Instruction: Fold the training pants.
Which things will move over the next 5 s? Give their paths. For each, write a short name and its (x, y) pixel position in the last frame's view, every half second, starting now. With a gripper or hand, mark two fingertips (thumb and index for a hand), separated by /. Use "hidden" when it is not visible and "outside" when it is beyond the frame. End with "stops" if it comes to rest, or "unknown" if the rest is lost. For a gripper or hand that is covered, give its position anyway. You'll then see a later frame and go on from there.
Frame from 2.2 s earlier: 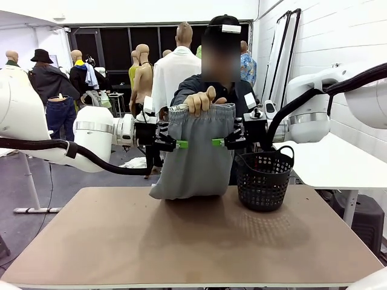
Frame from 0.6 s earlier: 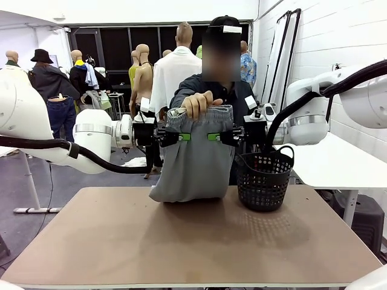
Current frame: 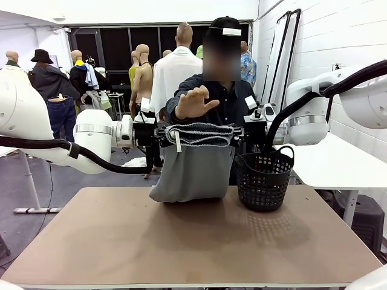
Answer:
hand on the left: (219, 102)/(205, 89) (191, 115)/(181, 110) (184, 140)/(176, 141) (178, 164)/(171, 173) (174, 178)/(169, 185) (174, 178)/(169, 186) (176, 177)/(171, 184) (179, 175)/(176, 182) (183, 173)/(181, 180) (181, 165)/(183, 172) (182, 145)/(184, 150)
hand on the right: outside outside outside outside (218, 176)/(221, 184) (216, 176)/(220, 184) (216, 175)/(219, 183) (216, 173)/(218, 181) (215, 170)/(216, 178) (216, 164)/(215, 171) (215, 145)/(213, 150)

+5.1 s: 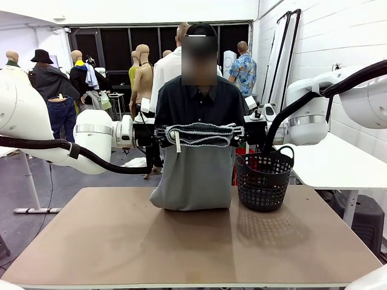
hand on the left: (183, 141)/(184, 146) (183, 128)/(186, 130) (182, 122)/(185, 124) (180, 124)/(183, 127) (180, 122)/(183, 126) (182, 125)/(184, 129) (186, 126)/(188, 130) (189, 120)/(191, 124) (192, 116)/(195, 120) (191, 114)/(194, 117) (189, 109)/(193, 112)
hand on the right: (215, 141)/(213, 146) (215, 128)/(212, 131) (215, 123)/(212, 125) (216, 126)/(212, 129) (217, 122)/(213, 126) (217, 118)/(214, 123) (217, 119)/(215, 124) (220, 119)/(218, 122) (223, 117)/(221, 120) (223, 116)/(221, 119) (217, 108)/(213, 111)

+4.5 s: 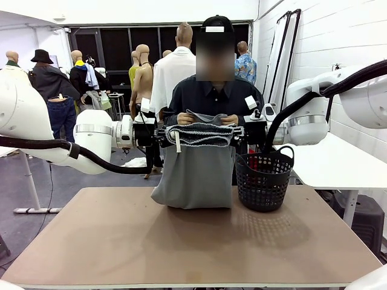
hand on the left: (191, 114)/(194, 117) (189, 109)/(193, 112) (180, 95)/(185, 100) (178, 103)/(178, 114) (180, 110)/(175, 121) (180, 112)/(174, 122) (191, 104)/(183, 108) (200, 103)/(192, 110) (203, 106)/(196, 118) (204, 108)/(198, 120) (206, 107)/(202, 118)
hand on the right: (223, 116)/(221, 119) (217, 108)/(213, 111) (221, 92)/(216, 98) (219, 104)/(218, 115) (209, 115)/(205, 125) (203, 128)/(198, 142) (202, 118)/(199, 130) (202, 109)/(200, 121) (201, 106)/(201, 120) (201, 104)/(202, 119) (212, 88)/(207, 99)

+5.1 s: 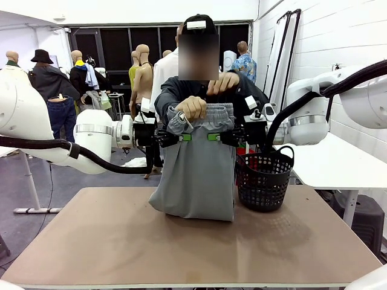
hand on the right: (214, 84)/(209, 94) (235, 88)/(238, 100) outside outside outside outside outside outside outside outside outside
robot's left gripper: (191, 137)/(191, 136) (191, 137)/(191, 136) (191, 137)/(191, 136) (191, 137)/(191, 136) (191, 137)/(191, 136) (191, 137)/(191, 136) (190, 139)/(190, 134) (187, 141)/(186, 131) (184, 140)/(183, 129) (179, 138)/(177, 128) (175, 137)/(173, 127)
robot's right gripper: (208, 136)/(208, 136) (208, 136)/(208, 136) (208, 136)/(208, 136) (208, 136)/(208, 136) (208, 136)/(208, 136) (208, 136)/(208, 137) (209, 133)/(210, 138) (213, 131)/(214, 140) (215, 130)/(216, 138) (222, 127)/(221, 136) (227, 126)/(226, 134)

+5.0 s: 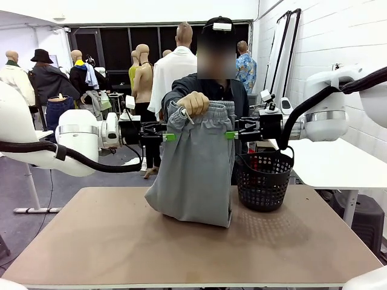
hand on the left: (209, 103)/(204, 113) (209, 103)/(205, 113) (212, 104)/(207, 114) (215, 105)/(209, 115) (217, 106)/(211, 116) (219, 108)/(213, 118) (220, 108)/(213, 118) (218, 107)/(213, 117) (217, 106)/(211, 117) stops
robot's left gripper: (175, 137)/(173, 127) (175, 137)/(173, 127) (175, 136)/(172, 125) (172, 134)/(168, 123) (176, 138)/(174, 128) (177, 139)/(177, 129) (176, 143)/(178, 133) (177, 144)/(180, 134) (179, 145)/(183, 135) (179, 142)/(181, 132) (176, 136)/(177, 126)
robot's right gripper: (227, 126)/(226, 134) (229, 126)/(227, 134) (229, 126)/(226, 134) (228, 127)/(226, 135) (227, 127)/(225, 135) (227, 130)/(227, 137) (228, 134)/(230, 141) (226, 134)/(229, 142) (222, 137)/(226, 144) (219, 134)/(221, 140) (218, 134)/(219, 141)

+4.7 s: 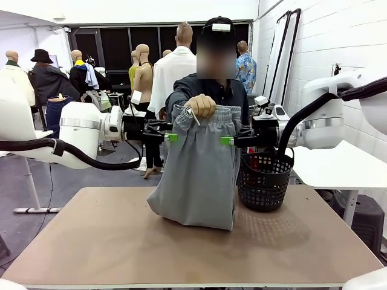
robot's left gripper: (178, 138)/(179, 128) (177, 138)/(178, 127) (176, 135)/(174, 124) (179, 136)/(178, 125) (183, 134)/(183, 124) (189, 138)/(189, 128) (194, 138)/(195, 129) (197, 138)/(197, 129) (196, 136)/(195, 131) stops
robot's right gripper: (219, 134)/(220, 140) (219, 134)/(219, 141) (219, 133)/(219, 140) (217, 134)/(218, 141) (213, 130)/(214, 138) (210, 130)/(210, 138) (205, 131)/(205, 139) (205, 131)/(204, 139) (207, 133)/(206, 137) (207, 133)/(207, 133) (208, 133)/(208, 134)

